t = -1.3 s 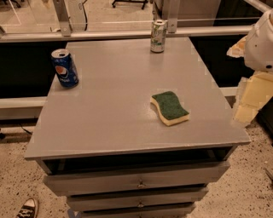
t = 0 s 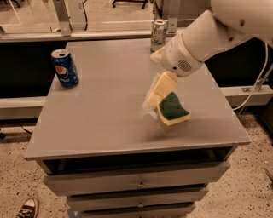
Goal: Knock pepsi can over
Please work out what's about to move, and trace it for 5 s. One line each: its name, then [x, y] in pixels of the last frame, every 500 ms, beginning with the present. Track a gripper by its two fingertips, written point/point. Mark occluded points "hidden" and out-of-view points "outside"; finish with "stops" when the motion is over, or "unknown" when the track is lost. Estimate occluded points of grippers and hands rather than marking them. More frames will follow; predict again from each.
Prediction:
blue pepsi can: [65, 69] [65, 69] [65, 69] [65, 69] [65, 69] [65, 69] [65, 67] [65, 65] [70, 63] [81, 56] [92, 57]
robot gripper: [146, 107]/[151, 57] [126, 102]/[136, 55] [105, 98]/[121, 53] [88, 92]/[108, 52] [75, 87]/[97, 51] [65, 82]/[88, 50] [58, 77]/[76, 54] [55, 72]/[67, 58] [62, 70]/[73, 57] [74, 64]/[82, 50] [86, 66]/[92, 52]

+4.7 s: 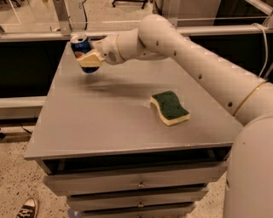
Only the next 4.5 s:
blue pepsi can: [85, 54] [95, 59] [105, 65] [111, 70] [110, 76] [109, 82] stops
robot gripper: [78, 62]/[85, 48] [90, 68]/[96, 54] [101, 74]/[106, 60] [109, 80]/[112, 65] [108, 86]/[109, 67] [108, 92]/[107, 70] [109, 94]/[107, 66] [113, 95]/[113, 60] [124, 97]/[130, 55] [123, 103]/[134, 55]

